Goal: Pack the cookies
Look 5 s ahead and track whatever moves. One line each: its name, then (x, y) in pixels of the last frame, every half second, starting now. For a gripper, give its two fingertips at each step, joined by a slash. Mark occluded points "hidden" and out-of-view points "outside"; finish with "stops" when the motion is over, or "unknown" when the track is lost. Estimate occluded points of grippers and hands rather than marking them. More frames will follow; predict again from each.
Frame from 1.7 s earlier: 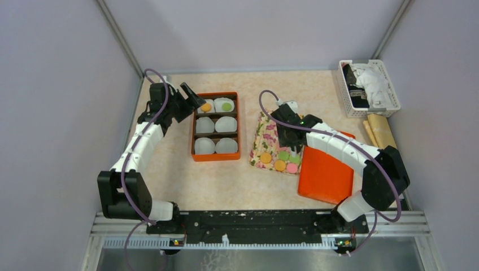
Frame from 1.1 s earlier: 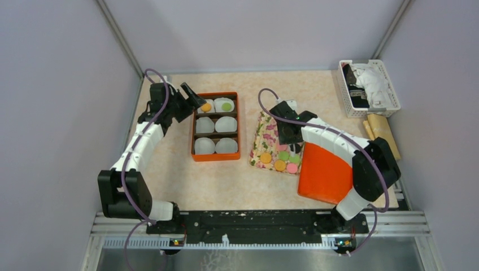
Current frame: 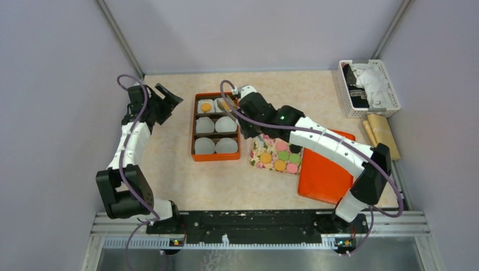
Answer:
orange cookie: (225, 105) (213, 120) (205, 122) stops
metal tongs: (242, 123) (229, 134) (222, 136) (219, 135) (220, 132) (224, 122) (275, 126) (295, 132) (300, 135) stops
robot's left gripper: (171, 113)/(182, 99) (171, 114)/(181, 100) (171, 115)/(182, 101) (171, 116)/(181, 102) (172, 115)/(182, 102) (173, 115)/(183, 102) (176, 114)/(186, 101) (180, 115)/(190, 103) stops
robot's right gripper: (243, 130)/(249, 127) (231, 144)/(236, 140) (221, 140)/(226, 137) (221, 141)/(227, 137) (220, 141)/(227, 135) (231, 130)/(239, 125) (278, 134)/(286, 131) (296, 137)/(305, 137) (298, 142)/(307, 141) stops

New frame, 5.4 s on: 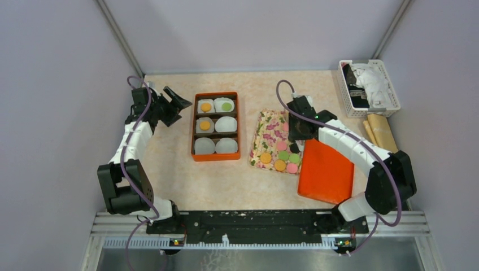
orange cookie: hidden (237, 105) (225, 120) (226, 123) stops
metal tongs: (298, 128) (251, 124) (240, 135) (240, 138) (241, 134) (269, 135) (290, 150) (294, 155) (294, 149) (293, 143) (293, 141)
robot's right gripper: (293, 136)/(300, 136) (251, 129)/(259, 127) (240, 142)/(247, 138) (241, 145)/(248, 141) (240, 141)/(248, 137) (267, 135)/(276, 132) (288, 155)/(297, 153) (291, 163)/(299, 161) (293, 154)/(301, 153) (289, 153)/(297, 152) (289, 151)/(297, 150)

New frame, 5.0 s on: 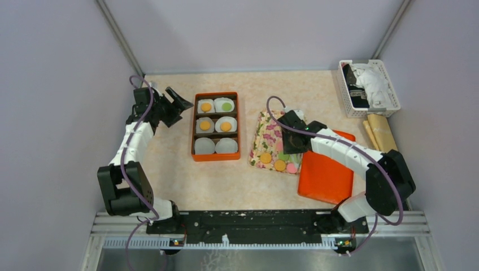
pink cookie: hidden hidden (226, 123) (208, 144) (205, 146) stops
metal tongs: (293, 141) (269, 138) (245, 140) (226, 155) (223, 156) (224, 154) (257, 141) (286, 135) (299, 136) (299, 137) (296, 134)
robot's left gripper: (182, 116)/(192, 104) (181, 116)/(192, 104) (176, 117)/(186, 104) stops
robot's right gripper: (288, 150)/(296, 150) (278, 140)/(285, 138) (243, 148)/(249, 144) (227, 163)/(233, 158) (224, 163)/(231, 157) (225, 161)/(232, 154) (249, 140)/(258, 135) (290, 141)/(300, 139) (297, 143)/(306, 142) (296, 144)/(304, 144) (295, 140)/(302, 140)

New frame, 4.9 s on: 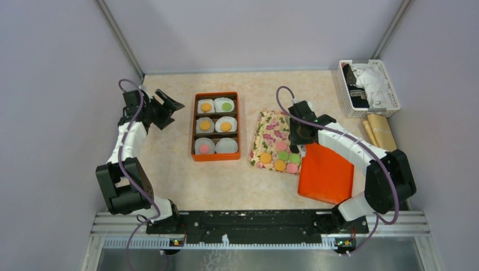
green cookie: hidden (249, 110) (238, 119) (231, 135) (230, 143) (228, 146) stops
metal tongs: (299, 135) (274, 131) (253, 136) (244, 149) (246, 156) (246, 156) (245, 153) (252, 133) (312, 102) (323, 99) (326, 105)
robot's left gripper: (174, 119)/(183, 105) (174, 119)/(183, 105) (174, 119)/(183, 105) (174, 119)/(183, 105) (174, 119)/(183, 105) (174, 119)/(183, 105) (174, 119)/(183, 105) (174, 118)/(183, 105) (180, 117)/(190, 105) (185, 118)/(195, 106) (185, 118)/(195, 106)
robot's right gripper: (295, 141)/(302, 141) (287, 133)/(294, 133) (249, 148)/(255, 144) (244, 157)/(250, 153) (247, 163)/(253, 159) (245, 164)/(254, 158) (247, 161)/(254, 156) (255, 135)/(264, 131) (307, 110)/(316, 110) (318, 112)/(325, 112) (322, 116)/(331, 116)

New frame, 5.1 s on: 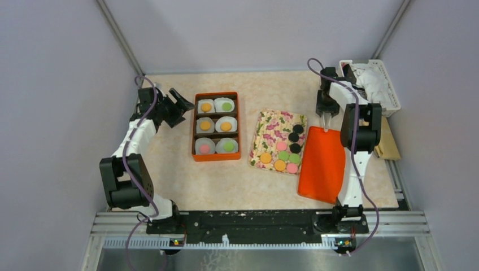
metal tongs: (326, 106) (326, 102) (326, 97) stops
floral cookie tray: (278, 141) (278, 141) (278, 141) (278, 141) (278, 141) (278, 141) (278, 140) (276, 132) (271, 112) (271, 106) (271, 106)
robot's left gripper: (185, 118)/(195, 106) (186, 118)/(197, 106) (187, 118)/(197, 107) (189, 116)/(200, 105) (193, 112)/(205, 102) stops
robot's right gripper: (322, 116)/(332, 117) (323, 112)/(334, 113) (323, 105)/(331, 104) (320, 104)/(333, 104) (311, 95)/(321, 95) (304, 117)/(312, 117) (303, 120)/(306, 120) (301, 112)/(302, 112) (299, 93)/(299, 93) (300, 92)/(307, 93) (295, 79)/(299, 80)

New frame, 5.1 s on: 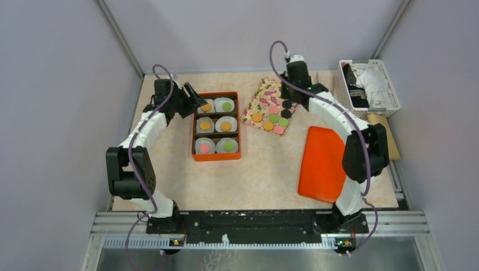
floral cookie tray: (271, 106) (272, 106) (275, 102) (277, 97) stops
orange box lid: (326, 165) (326, 165) (326, 165) (326, 165) (326, 165) (326, 165) (327, 165) (326, 165) (311, 158) (298, 154) (284, 149)
robot's left gripper: (196, 110)/(206, 102) (201, 106)/(202, 105) (202, 106)/(202, 106) (208, 108)/(208, 108) (211, 110)/(211, 110) (214, 110)/(214, 110) (216, 110)/(216, 110) (224, 111)/(226, 110) (239, 129)/(249, 126) (258, 138)/(269, 136) (263, 140)/(271, 139)
robot's right gripper: (284, 92)/(284, 92) (260, 134)/(260, 134) (265, 133)/(265, 133) (287, 122)/(287, 122) (292, 126)/(293, 126) (304, 147)/(308, 148) (303, 160)/(307, 161) (303, 161)/(303, 161) (288, 156)/(288, 156) (268, 153)/(268, 153) (260, 149)/(260, 149)

